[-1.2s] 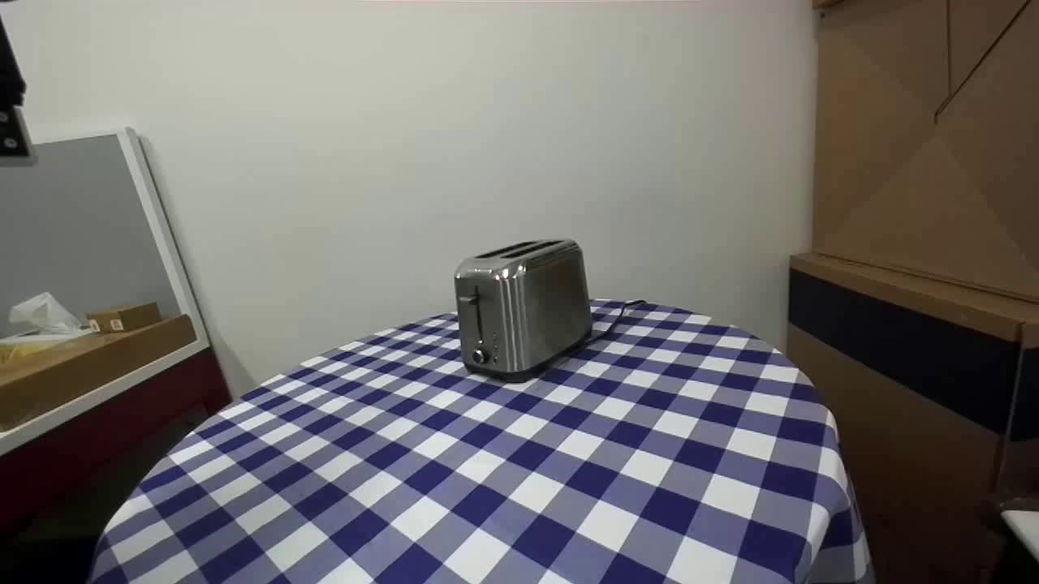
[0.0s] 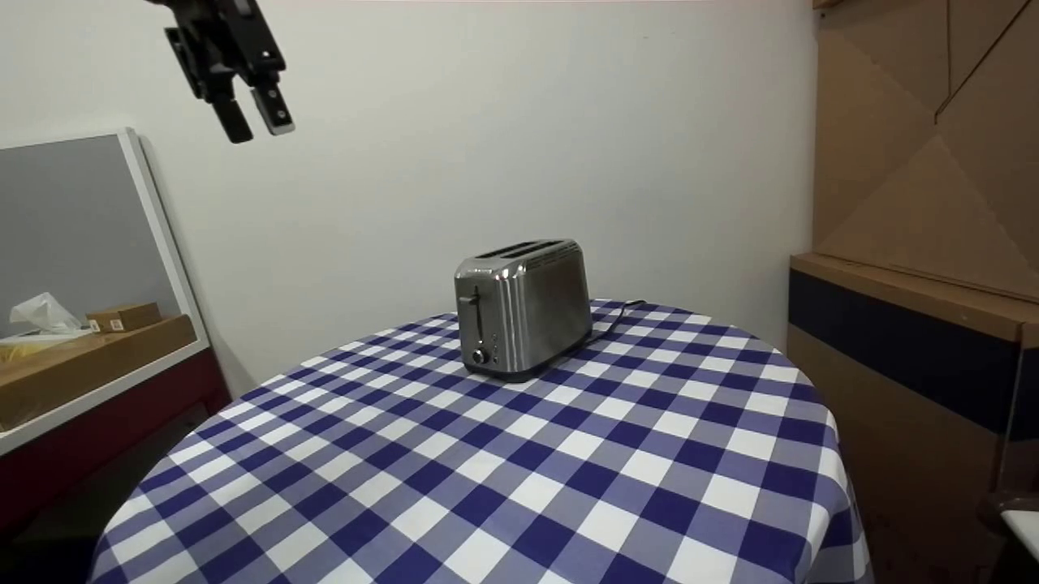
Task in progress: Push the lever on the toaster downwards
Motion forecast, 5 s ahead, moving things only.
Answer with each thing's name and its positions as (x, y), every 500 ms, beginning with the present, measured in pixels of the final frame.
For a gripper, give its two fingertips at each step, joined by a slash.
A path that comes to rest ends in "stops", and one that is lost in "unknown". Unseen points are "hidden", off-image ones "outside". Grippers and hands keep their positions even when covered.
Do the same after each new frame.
toaster lever: (466, 298) (466, 298) (466, 298) (466, 298) (466, 299) (470, 321) (472, 337) stops
gripper: (284, 134)/(246, 142) (386, 168)/(344, 173) (445, 199)/(410, 202) (450, 243)/(440, 244) (463, 275)/(463, 275) (473, 324)/(472, 324) (474, 338)/(474, 338) (460, 334)/(459, 334) (395, 278)/(395, 278) (279, 255)/(279, 255) (161, 242)/(150, 243)

